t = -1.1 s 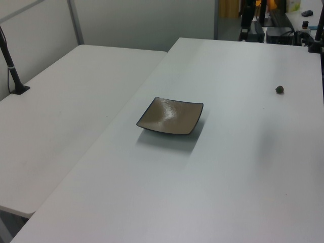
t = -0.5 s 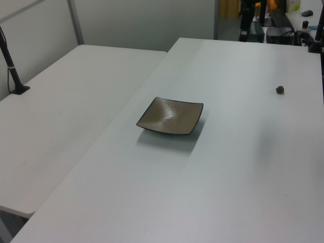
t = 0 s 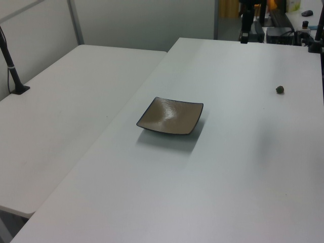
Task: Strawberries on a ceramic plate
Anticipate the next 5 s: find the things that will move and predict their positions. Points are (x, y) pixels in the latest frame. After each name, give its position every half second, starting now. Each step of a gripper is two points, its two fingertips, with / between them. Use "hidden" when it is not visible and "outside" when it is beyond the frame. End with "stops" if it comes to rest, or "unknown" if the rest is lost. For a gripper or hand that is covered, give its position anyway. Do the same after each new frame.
gripper: (246, 35)/(244, 43) (248, 32)/(254, 39) (258, 28)/(269, 34) (265, 37)/(278, 41) (273, 50)/(285, 54) (275, 61)/(286, 66) (273, 71)/(284, 78) (275, 82)/(286, 89) (277, 86)/(286, 91) (280, 89)/(284, 91) (280, 85)/(284, 87)

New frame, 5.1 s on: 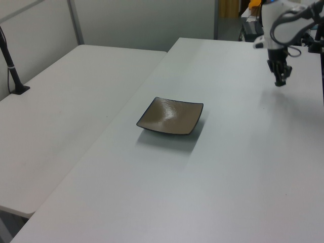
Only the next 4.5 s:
small red and green strawberry: (279, 83) (256, 66) (234, 62) (203, 76) (182, 93) (172, 108) (169, 117) (174, 121) stops
gripper: (279, 82)/(283, 84) (256, 62)/(260, 65) (234, 63)/(237, 65) (204, 76)/(205, 80) (185, 93)/(184, 97) (174, 107)/(173, 111) (171, 115)/(170, 119) (171, 101)/(168, 113) (202, 64)/(200, 74) (250, 29)/(248, 37)

